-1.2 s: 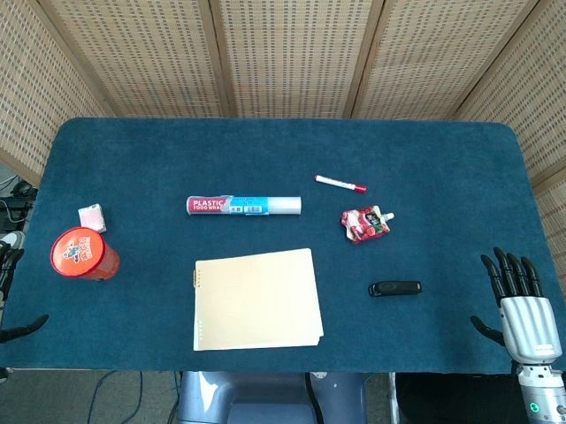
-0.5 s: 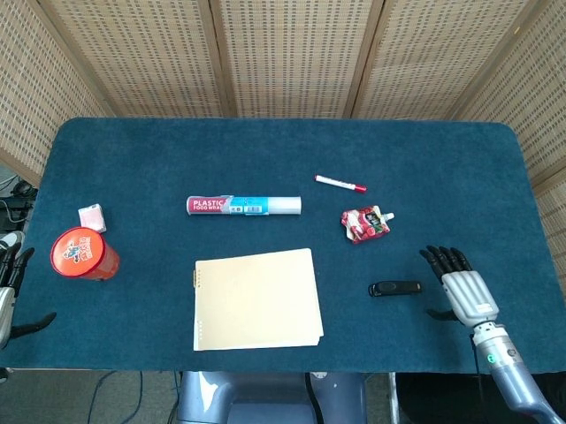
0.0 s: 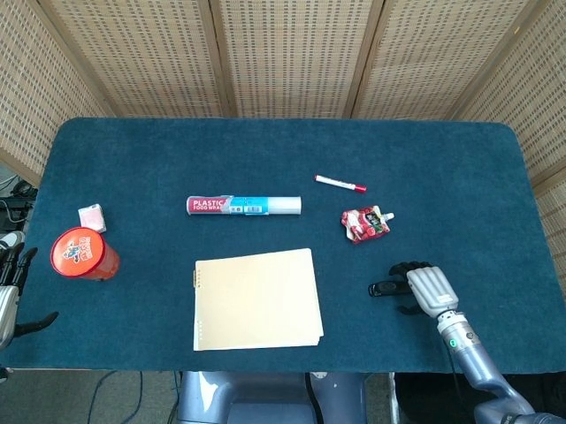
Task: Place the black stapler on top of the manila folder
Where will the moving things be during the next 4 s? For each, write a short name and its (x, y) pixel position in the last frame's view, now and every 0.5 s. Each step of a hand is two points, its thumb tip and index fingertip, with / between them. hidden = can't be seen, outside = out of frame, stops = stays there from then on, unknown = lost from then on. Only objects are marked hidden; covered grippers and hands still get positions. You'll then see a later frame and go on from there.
black stapler: (395, 288) (395, 288) (394, 286) (362, 275) (302, 277) (268, 288) (259, 299) stops
right robot hand: (397, 308)/(389, 273) (386, 298)/(379, 280) (385, 295)/(380, 277) (354, 286)/(347, 267) (296, 289)/(284, 271) (262, 299)/(241, 277) (249, 308)/(218, 280) (294, 275)/(269, 246) (435, 274)/(421, 216)

